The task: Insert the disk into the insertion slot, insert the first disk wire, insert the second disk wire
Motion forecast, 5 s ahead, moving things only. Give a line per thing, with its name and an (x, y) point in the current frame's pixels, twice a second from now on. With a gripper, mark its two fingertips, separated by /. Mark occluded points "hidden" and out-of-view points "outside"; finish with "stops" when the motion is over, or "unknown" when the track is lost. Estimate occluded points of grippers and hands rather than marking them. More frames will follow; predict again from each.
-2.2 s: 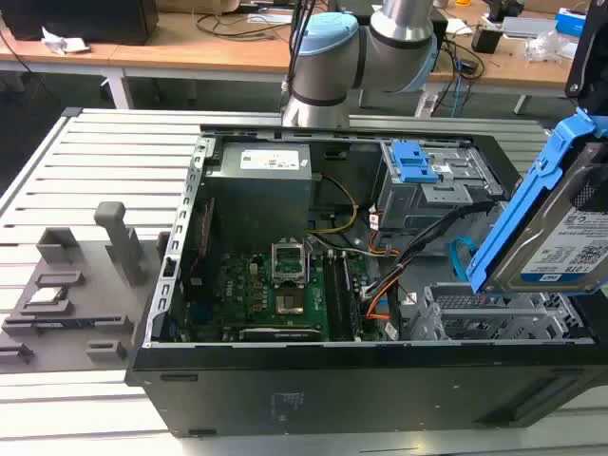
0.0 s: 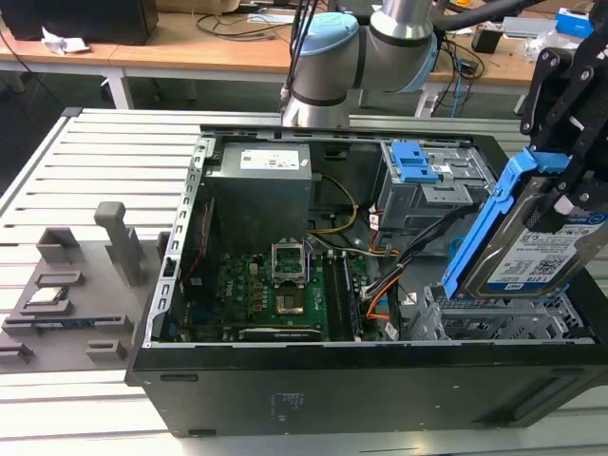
hard disk in blue caddy: (528, 227) (524, 231) (520, 235) (516, 239) (513, 244) (510, 250) (506, 256) (503, 262) (499, 268) (491, 286) (483, 304)
black two-finger gripper: (537, 219)/(542, 227) (531, 223)/(537, 231) (525, 227)/(531, 235) (520, 231)/(525, 239) (515, 237)/(520, 244) (511, 243)/(516, 250) (507, 249)/(512, 256) (502, 256)/(507, 263) (497, 262)/(502, 270) (491, 253)/(503, 272) (487, 248)/(501, 271)

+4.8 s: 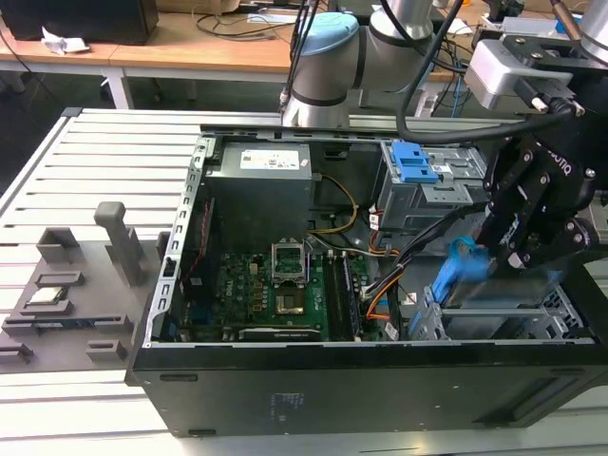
hard disk in blue caddy: (485, 299) (480, 311) (477, 318) stops
black two-finger gripper: (486, 245)/(503, 274) (489, 253)/(498, 266) (490, 257)/(494, 262) (490, 256)/(494, 261) (490, 256)/(494, 261) (491, 258)/(495, 263) (497, 260)/(501, 264) (499, 258)/(503, 263) (498, 255)/(501, 261) (496, 252)/(500, 258) (495, 249)/(499, 255)

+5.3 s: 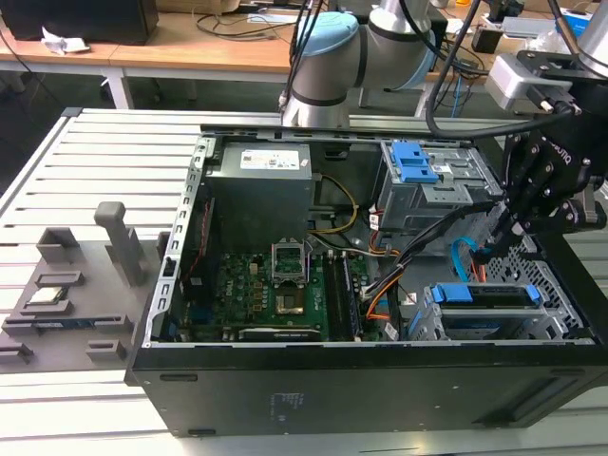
black two-finger gripper: (494, 247)/(498, 254) (491, 242)/(499, 255) (488, 237)/(500, 256) (491, 243)/(499, 257) (493, 248)/(499, 258) (495, 254)/(499, 260) (496, 259)/(500, 265) (498, 265)/(502, 270) (499, 270)/(503, 276) (502, 276)/(506, 281) (505, 280)/(508, 286)

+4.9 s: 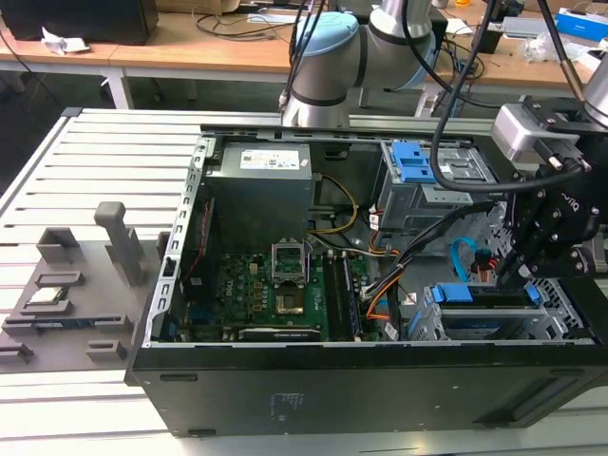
black two-finger gripper: (504, 280)/(508, 286) (505, 281)/(509, 287) (505, 281)/(509, 287) (505, 282)/(509, 288) (505, 283)/(509, 288) (505, 283)/(509, 289) (505, 284)/(509, 290) (505, 285)/(509, 291) (508, 281)/(512, 286) (516, 267)/(520, 272) (524, 254)/(528, 258)

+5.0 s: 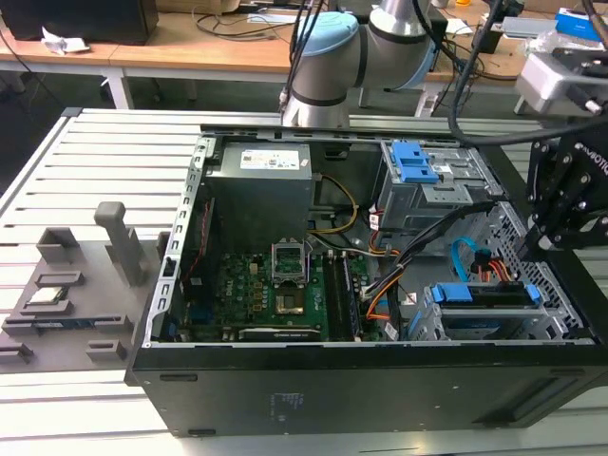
black two-finger gripper: (524, 254)/(528, 258) (526, 252)/(530, 256) (525, 246)/(532, 256) (522, 239)/(534, 256) (520, 237)/(532, 256) (505, 238)/(517, 257) (483, 239)/(493, 258) (477, 242)/(487, 263) (471, 245)/(482, 267) (472, 251)/(481, 270) (474, 258)/(482, 273)

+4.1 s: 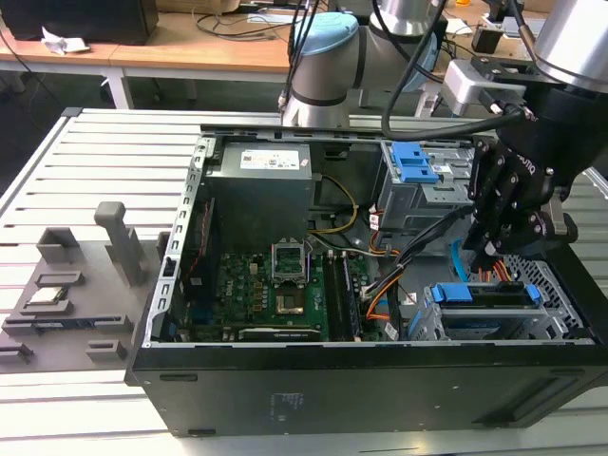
black two-finger gripper: (470, 246)/(481, 268) (472, 253)/(481, 271) (475, 259)/(482, 274) (477, 265)/(483, 277) (479, 272)/(483, 280) (481, 276)/(484, 282) (482, 278)/(486, 284) (484, 280)/(488, 286) (485, 282)/(489, 289) stops

